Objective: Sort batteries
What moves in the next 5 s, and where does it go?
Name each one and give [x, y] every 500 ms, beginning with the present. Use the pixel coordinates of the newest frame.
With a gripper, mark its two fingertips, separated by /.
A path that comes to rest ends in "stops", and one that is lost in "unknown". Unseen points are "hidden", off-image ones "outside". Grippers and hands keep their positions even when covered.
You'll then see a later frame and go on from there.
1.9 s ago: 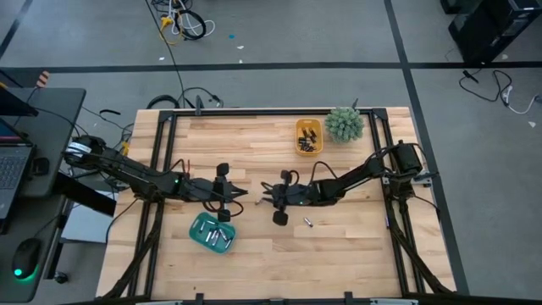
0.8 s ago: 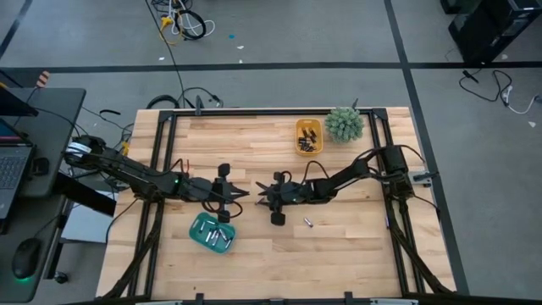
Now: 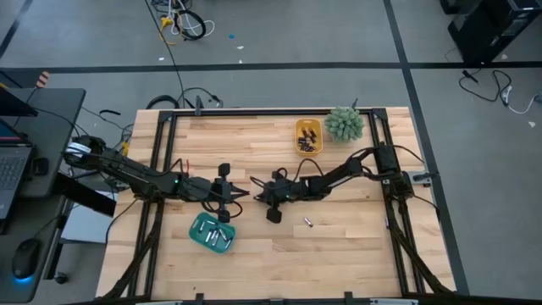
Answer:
silver battery: [257, 201] [257, 204] [252, 195] [249, 193] [249, 194] [242, 197] hidden hidden hidden hidden hidden
robot's left gripper: [249, 193]/[249, 193] [248, 194]/[248, 194] [246, 191]/[246, 195] [249, 191]/[249, 200] [249, 191]/[249, 193] [247, 191]/[247, 191] [200, 223]/[200, 223] [196, 223]/[196, 223] [198, 221]/[198, 221] [199, 219]/[199, 223] [202, 218]/[202, 224]
robot's right gripper: [261, 204]/[261, 203] [257, 206]/[257, 205] [254, 197]/[254, 196] [251, 195]/[251, 194] [251, 195]/[251, 194] [251, 199]/[252, 192] [263, 201]/[264, 192] [263, 201]/[264, 192] [263, 201]/[264, 192] [263, 198]/[264, 189] [248, 156]/[251, 147]

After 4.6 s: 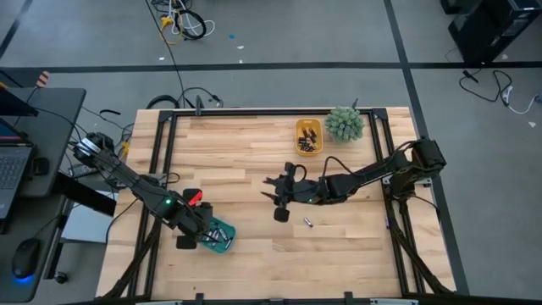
silver battery: [308, 222] [308, 222] [308, 222] hidden hidden hidden hidden hidden hidden [252, 209] hidden
robot's left gripper: [200, 219]/[200, 224] [203, 217]/[202, 223] [207, 211]/[207, 217] [210, 208]/[210, 214] [220, 203]/[220, 209] [226, 205]/[226, 211] [233, 203]/[233, 209] [245, 202]/[245, 208] [250, 212]/[249, 218] [255, 204]/[255, 211] [259, 205]/[258, 212]
robot's right gripper: [262, 193]/[264, 184] [247, 143]/[251, 134] [268, 182]/[269, 173] [299, 212]/[300, 203] [311, 229]/[315, 221] [309, 228]/[312, 221] [306, 227]/[309, 220] [297, 218]/[297, 217] [267, 212]/[267, 212] [250, 208]/[250, 208] [254, 214]/[254, 213]

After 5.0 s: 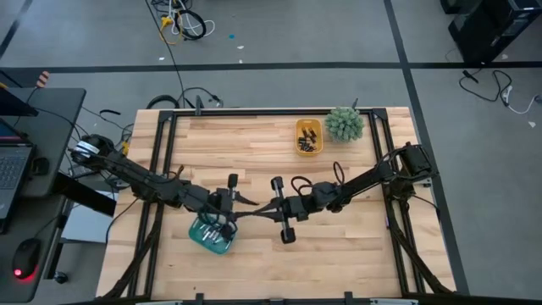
robot's left gripper: [259, 205]/[258, 212] [237, 200]/[237, 207] [231, 186]/[231, 193] [227, 178]/[228, 184] stops
robot's right gripper: [254, 214]/[254, 213] [259, 197]/[259, 197] [324, 186]/[324, 185] [367, 217]/[367, 217] [384, 221]/[384, 221] [384, 218]/[384, 218] [383, 213]/[383, 213] [380, 220]/[380, 220] [387, 220]/[387, 220] [381, 219]/[381, 219] [378, 216]/[378, 216]

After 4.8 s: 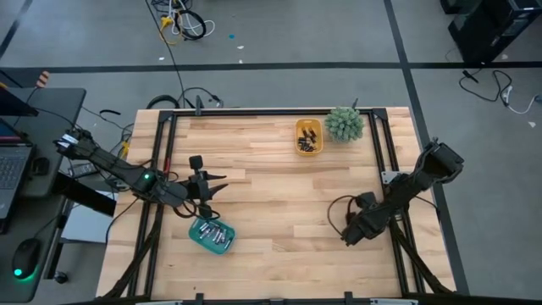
robot's right gripper: [377, 218]/[377, 218] [385, 221]/[385, 221] [387, 219]/[387, 219] [384, 221]/[384, 221] [378, 215]/[378, 215] [385, 220]/[385, 220] [385, 219]/[385, 219] [375, 218]/[375, 218] [351, 228]/[351, 228] [366, 296]/[366, 296] outside

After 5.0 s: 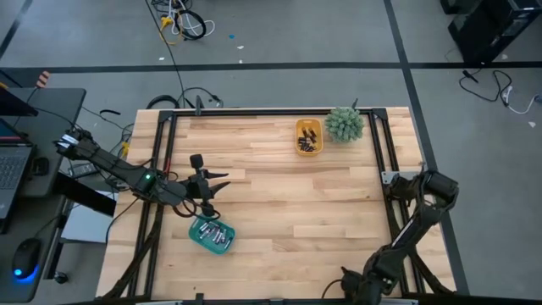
robot's right gripper: outside [372, 298]/[372, 298] [384, 286]/[384, 286] [386, 296]/[386, 296] [383, 297]/[383, 297] [381, 296]/[381, 296] [388, 300]/[388, 300] [377, 293]/[377, 293] [371, 286]/[371, 286] [370, 272]/[370, 268] [364, 265]/[364, 255]

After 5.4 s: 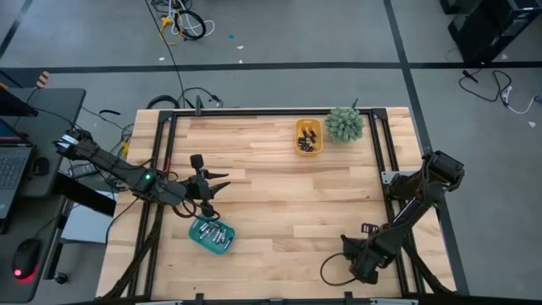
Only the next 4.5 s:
silver battery: hidden hidden [241, 210] [222, 211] [224, 198] hidden hidden hidden hidden [207, 191]
robot's left gripper: [229, 175]/[230, 181] [228, 175]/[230, 182] [217, 159]/[220, 166] [206, 150]/[210, 157] [206, 151]/[210, 157] [196, 142]/[201, 148] [194, 142]/[198, 148] [200, 156]/[202, 163] stops
robot's right gripper: [361, 255]/[362, 253] [335, 235]/[335, 235] [243, 209]/[243, 209] [213, 217]/[213, 214] [217, 218]/[217, 211] [232, 176]/[232, 170] [221, 187]/[221, 180] [226, 191]/[226, 183] [227, 196]/[227, 195] [209, 189]/[209, 189]

